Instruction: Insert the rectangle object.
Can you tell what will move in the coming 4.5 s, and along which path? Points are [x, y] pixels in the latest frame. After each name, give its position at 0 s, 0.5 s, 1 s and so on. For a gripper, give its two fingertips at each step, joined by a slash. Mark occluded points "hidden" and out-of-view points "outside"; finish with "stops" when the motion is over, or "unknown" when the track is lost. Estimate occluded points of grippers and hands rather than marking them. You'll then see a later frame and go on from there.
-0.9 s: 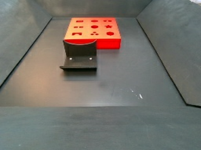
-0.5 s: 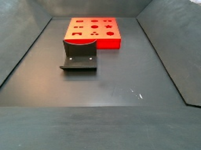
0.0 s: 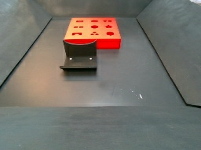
purple rectangular peg: hidden hidden [98, 2] [96, 4] [90, 5] [85, 6] [81, 7] [79, 9] [77, 10] [79, 11]
robot gripper: outside outside outside outside outside [85, 1]/[85, 0] [81, 2]/[81, 1] [78, 6]/[79, 4] [77, 8]/[77, 6] [79, 8]/[79, 6]

